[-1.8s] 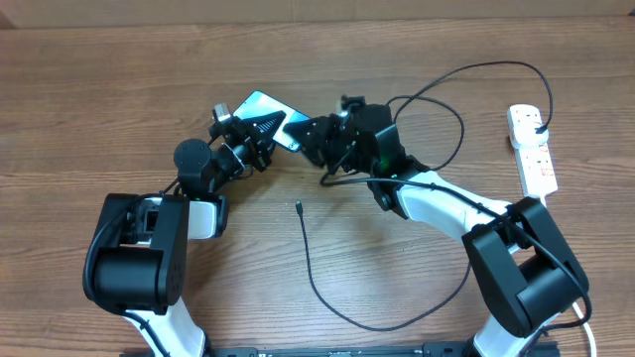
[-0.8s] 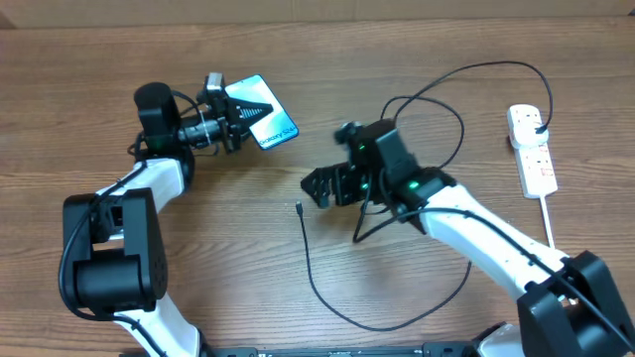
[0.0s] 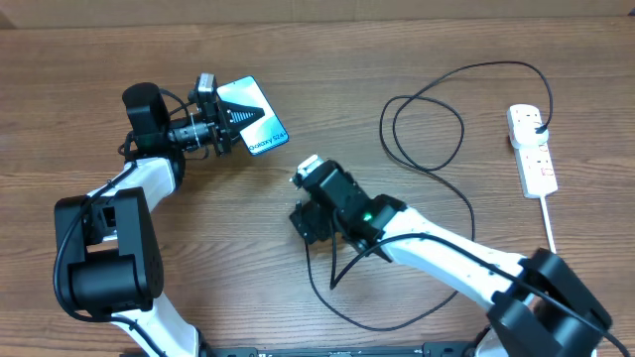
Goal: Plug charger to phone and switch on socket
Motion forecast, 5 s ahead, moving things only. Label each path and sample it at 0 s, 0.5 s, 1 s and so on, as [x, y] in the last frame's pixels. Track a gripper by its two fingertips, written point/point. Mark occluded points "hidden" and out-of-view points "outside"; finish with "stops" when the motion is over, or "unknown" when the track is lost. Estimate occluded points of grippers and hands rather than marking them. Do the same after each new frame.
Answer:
robot's right gripper: [297, 218]/[332, 191] [297, 237]/[324, 205] [294, 240]/[318, 215] [288, 227]/[308, 207] [297, 217]/[300, 214] [308, 217]/[308, 217] [319, 197]/[319, 197] [301, 203]/[301, 203] [297, 214]/[321, 196] [297, 218]/[315, 201] [295, 215]/[312, 198]

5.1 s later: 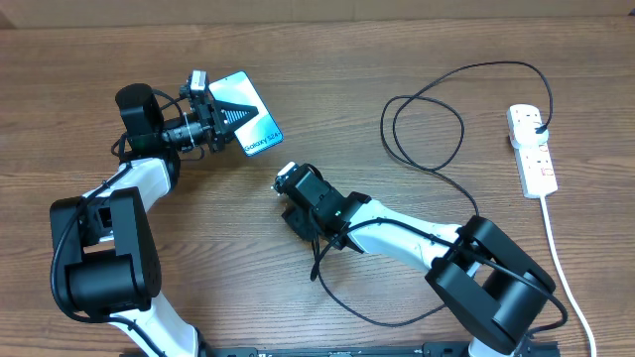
Galaxy smartphone: [245, 114] [245, 114] [245, 114] [245, 114] [245, 114] [246, 115] [252, 111] [260, 104] [263, 107] [271, 112] [271, 113]
robot's left gripper: [256, 112]/[256, 111] [256, 112]/[256, 111] [256, 112]/[256, 111] [256, 112]/[256, 111] [256, 112]/[256, 111] [257, 113]/[257, 112] [268, 111]/[268, 110] [271, 101]/[271, 100] [274, 104]/[274, 103] [283, 111]/[283, 111] [283, 112]/[283, 111]
robot's right gripper: [293, 215]/[312, 196] [288, 221]/[316, 194] [295, 216]/[306, 205] [299, 212]/[302, 210] [309, 215]/[309, 215] [309, 185]/[309, 185] [301, 179]/[301, 179] [293, 172]/[293, 172] stops

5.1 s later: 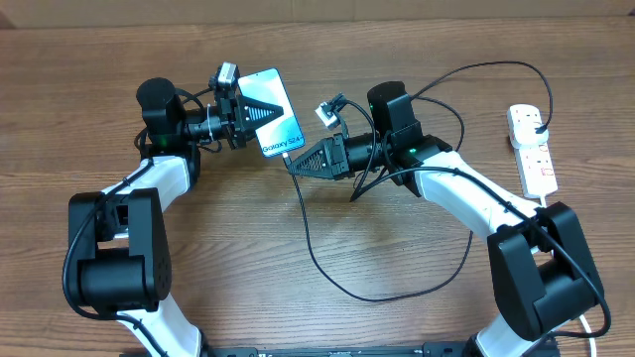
Galaxy smartphone: [271, 113] [271, 112] [271, 112] [272, 111] [275, 109] [277, 112] [281, 114] [285, 116] [289, 121] [291, 128] [295, 137]
robot's left gripper: [283, 112]/[283, 111] [283, 112]/[283, 112] [283, 112]/[283, 111] [284, 110]/[284, 110] [288, 109]/[288, 108] [289, 111]/[289, 110] [294, 116]/[294, 115] [297, 118]/[297, 117] [301, 122]/[301, 122] [303, 128]/[303, 128] [304, 137]/[304, 136]
robot's right gripper: [292, 168]/[292, 168] [292, 168]/[292, 168] [296, 165]/[296, 165] [295, 162]/[295, 162] [296, 159]/[296, 159] [295, 160]/[295, 160] [296, 163]/[296, 163] [299, 166]/[299, 166] [303, 171]/[303, 171] [304, 174]/[307, 175] [311, 169]/[320, 170]

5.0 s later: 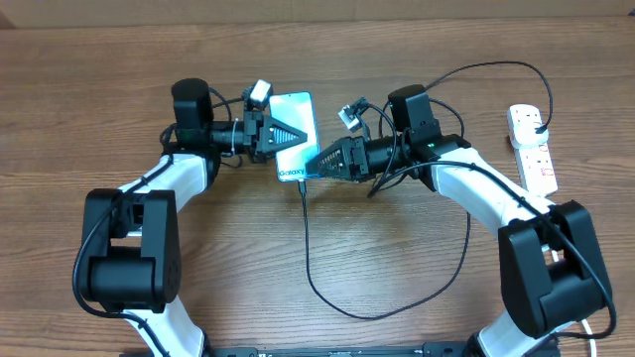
Galaxy smartphone: [295, 137] [297, 156] [297, 172] [291, 176] [296, 176] [297, 178] [292, 180] [291, 181] stops
robot's left gripper: [304, 137]/[304, 136] [307, 141]/[307, 141] [302, 176]/[303, 175] [297, 178]/[298, 177] [305, 178]/[306, 178] [299, 185]/[306, 180] [293, 186]/[298, 184] [290, 187]/[303, 180] [266, 194]/[293, 182] [232, 175]/[275, 165] [221, 121]/[269, 113]
robot's right gripper: [311, 169]/[320, 170] [332, 173]/[351, 171] [334, 173]/[355, 170] [335, 175]/[356, 172] [335, 176]/[358, 174] [335, 178]/[358, 176] [336, 178]/[359, 176] [336, 179]/[359, 177] [344, 182]/[371, 180] [386, 163]/[420, 171] [465, 135]/[502, 156]

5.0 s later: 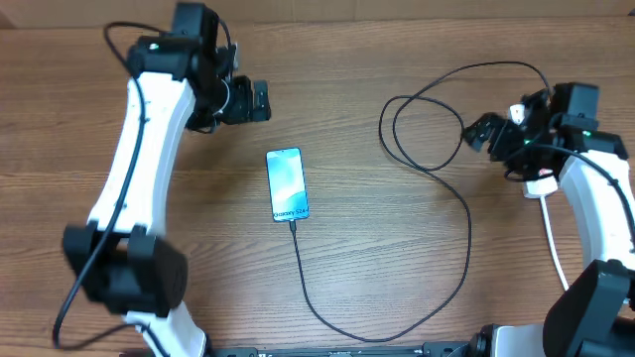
robot's right gripper: [465, 135]/[502, 156] [567, 106]/[605, 138] [563, 137]/[563, 137] [548, 146]/[548, 146] [545, 147]/[545, 147] [541, 149]/[541, 149] [542, 150]/[542, 150] [551, 144]/[551, 144] [551, 145]/[551, 145] [545, 147]/[545, 147] [543, 148]/[543, 148]

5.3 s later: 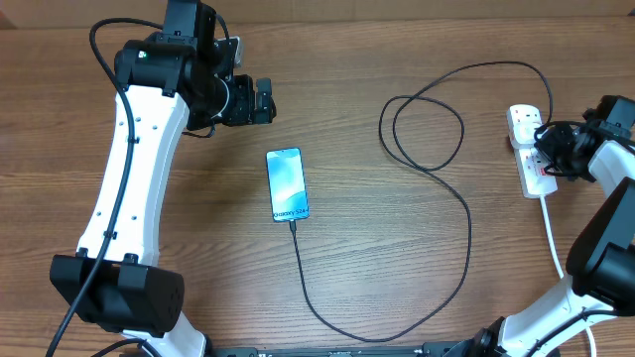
robot's left gripper: [223, 118]/[273, 112] [222, 122]/[273, 119] [210, 132]/[264, 143] [203, 224]/[257, 247] [193, 283]/[249, 312] [192, 284]/[248, 311] [192, 295]/[248, 323] [177, 219]/[241, 246] [193, 192]/[250, 215] [208, 206]/[257, 223] [208, 206]/[257, 223]
robot's right gripper: [540, 150]/[540, 150] [523, 153]/[523, 153] [493, 141]/[493, 141] [385, 210]/[429, 195] [364, 245]/[408, 222] [359, 243]/[402, 224] stops

